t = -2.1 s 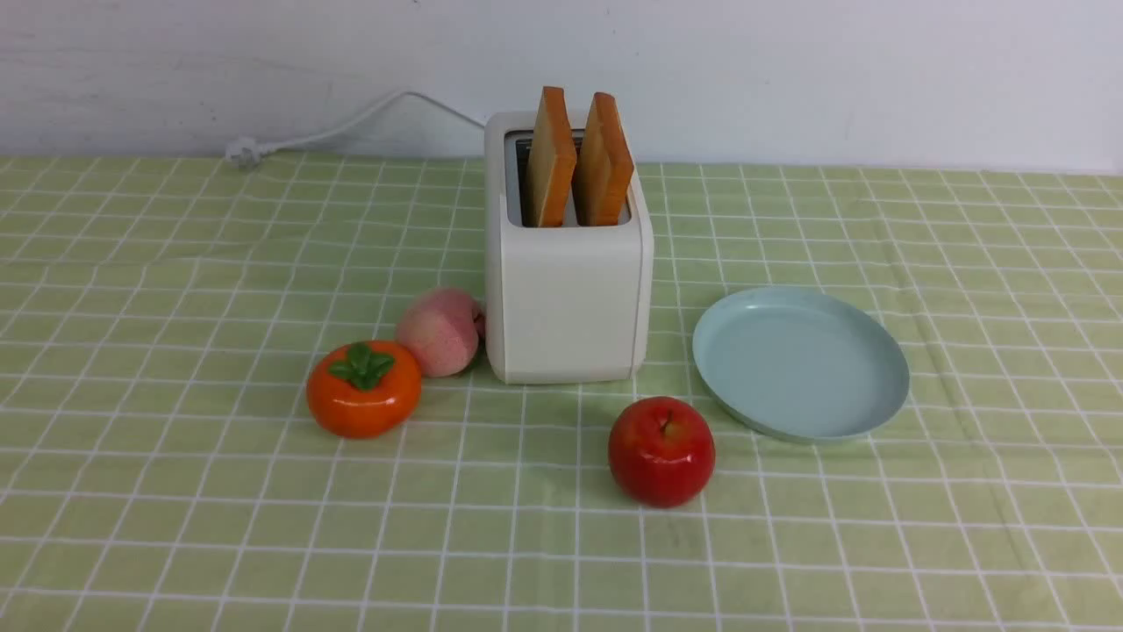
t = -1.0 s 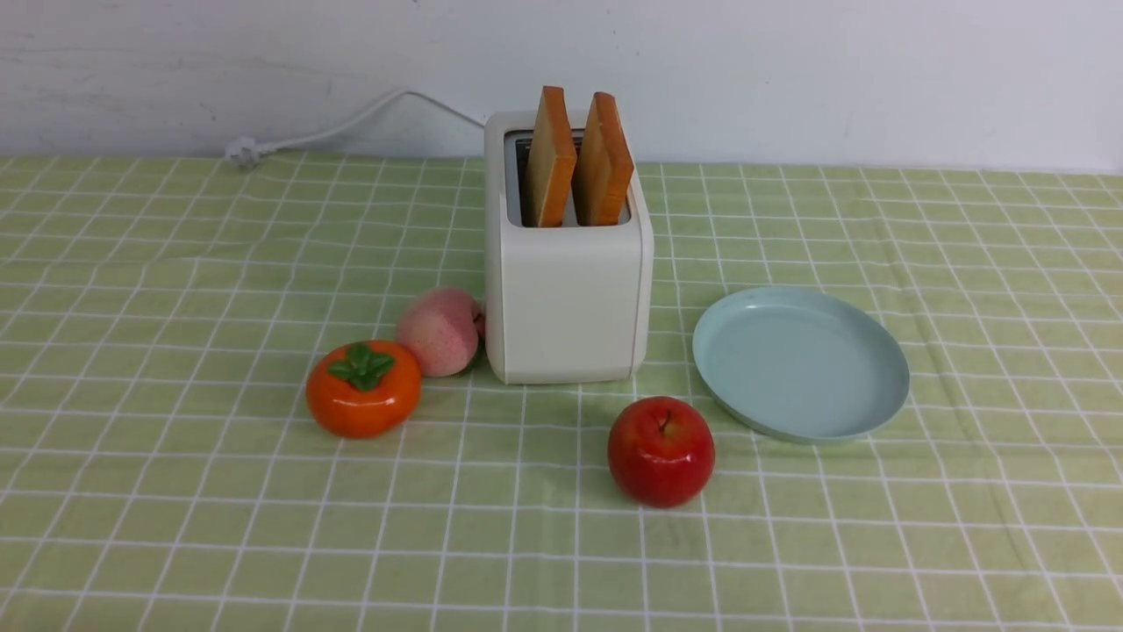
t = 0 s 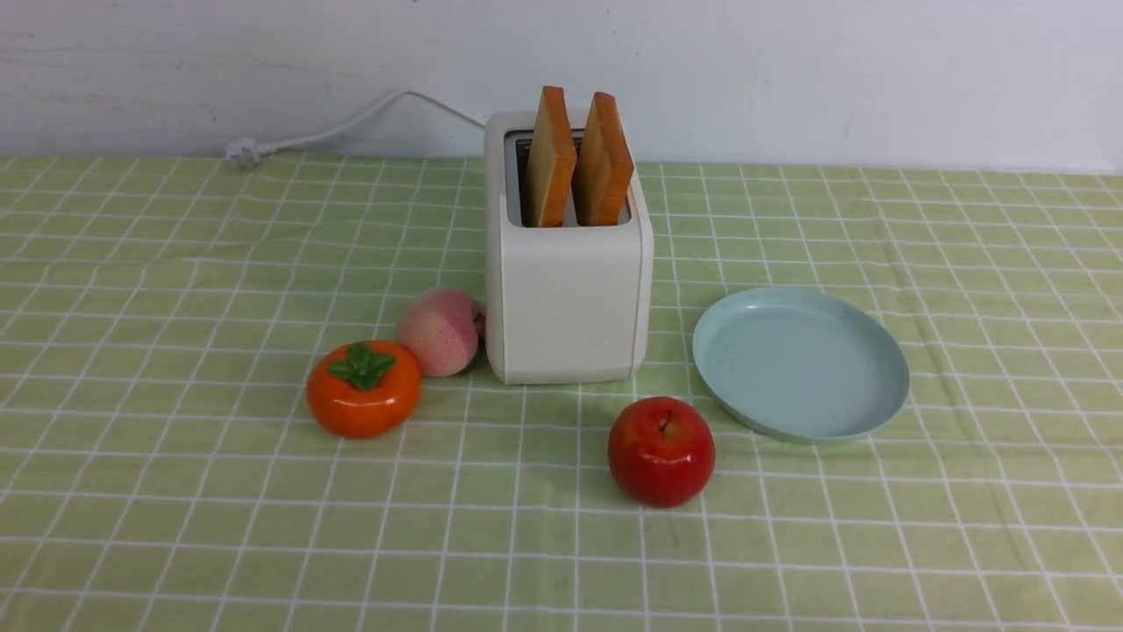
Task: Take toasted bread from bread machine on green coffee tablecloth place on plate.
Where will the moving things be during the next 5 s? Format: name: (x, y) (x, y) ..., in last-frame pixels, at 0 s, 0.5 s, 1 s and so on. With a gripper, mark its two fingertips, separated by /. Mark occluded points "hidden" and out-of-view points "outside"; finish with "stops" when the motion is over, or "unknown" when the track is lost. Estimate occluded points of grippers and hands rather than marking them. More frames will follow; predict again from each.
toasted bread slice: (551, 170) (551, 170) (551, 170) (551, 170) (551, 170) (554, 170) (551, 161) (518, 58) (694, 169) (846, 306) (870, 325)
robot's left gripper: outside (39, 416)/(39, 416) (381, 284)/(381, 284) (538, 196)/(567, 202) (539, 171)/(592, 181) (553, 150)/(599, 160) (558, 147)/(571, 150) outside (718, 52)/(738, 54) (878, 229)/(896, 231) (872, 272)/(888, 273)

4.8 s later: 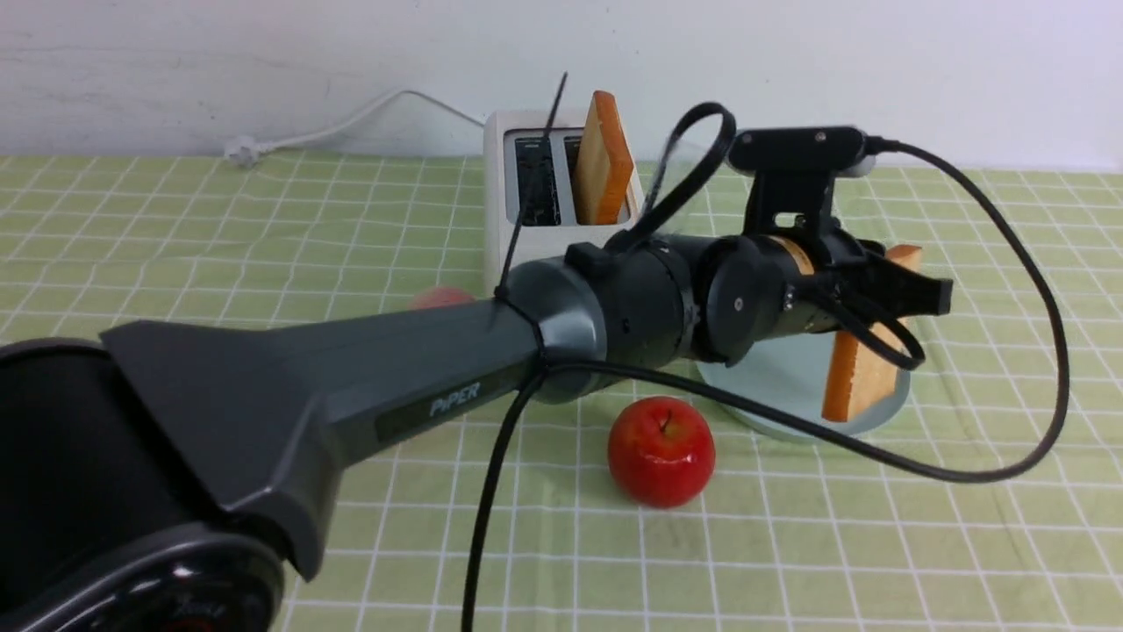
toasted bread slice: (870, 334) (867, 320) (854, 342) (841, 359) (786, 369) stops
robot's left gripper: (873, 276)/(889, 277) (863, 275)/(878, 276) (856, 289)/(871, 290) (835, 309)/(883, 319) (847, 181)/(906, 201) (922, 233)/(923, 233) (630, 182)/(630, 182) (215, 370)/(215, 370) (174, 437)/(174, 437) (178, 449)/(178, 449) (179, 447)/(179, 447)
robot's right gripper: outside outside outside outside outside outside outside (834, 331)/(837, 329) (629, 181)/(654, 175) (582, 141)/(636, 134) (595, 161)/(629, 158)

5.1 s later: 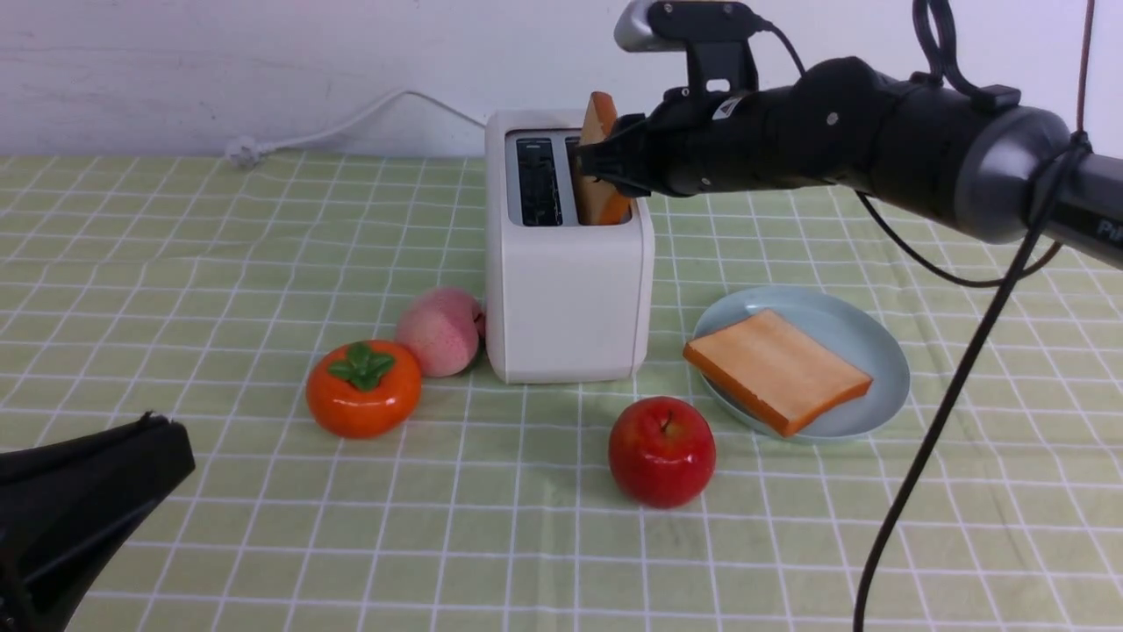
toasted bread slice: (602, 172) (602, 144) (688, 0) (886, 262) (769, 321) (773, 325) (790, 349) (790, 362) stops
robot's left gripper: (180, 446)/(180, 446) (181, 446)/(181, 446) (182, 442)/(183, 442) (182, 442)/(182, 442) (182, 442)/(182, 442) (177, 445)/(178, 446) (176, 445)/(178, 447) (183, 427)/(187, 430) outside (73, 569)/(78, 571) (46, 594)/(54, 597)
robot's right gripper: (597, 161)/(626, 158) (604, 114)/(620, 114) outside (906, 198)/(921, 201) (797, 265)/(808, 271) (804, 272)/(825, 283) (885, 278)/(937, 278) (1113, 230)/outside outside outside outside

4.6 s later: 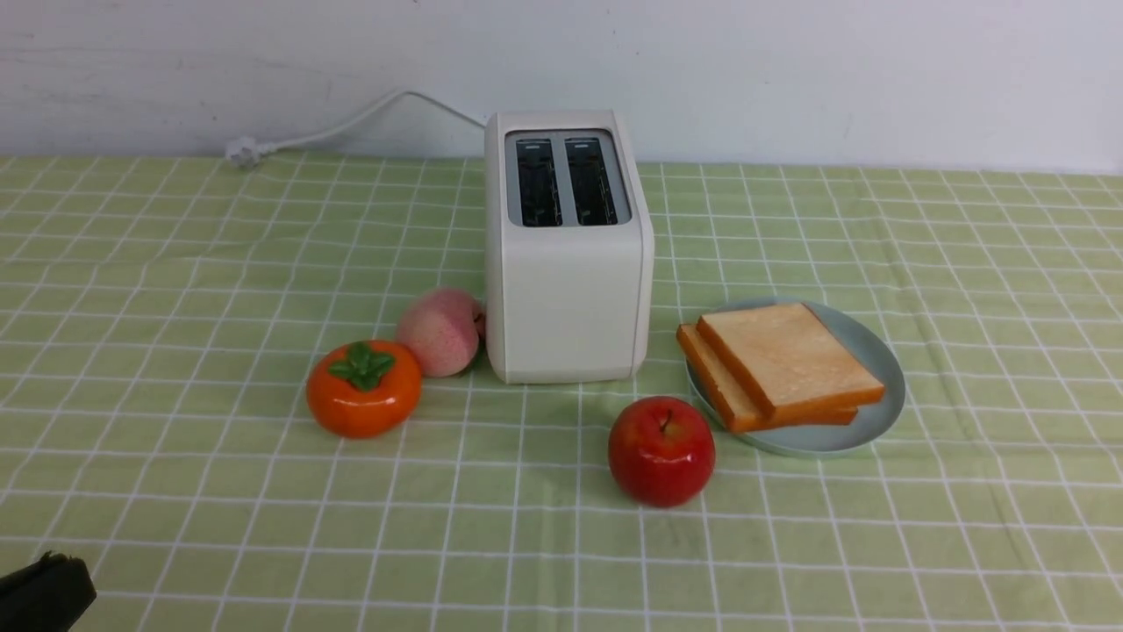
robot's left gripper: (68, 580)/(74, 582) (46, 595)/(53, 597) (44, 595)/(53, 598) (43, 595)/(55, 598) (42, 594)/(56, 598) (42, 594)/(56, 598) (41, 594)/(57, 599) (25, 545)/(25, 545) outside outside outside

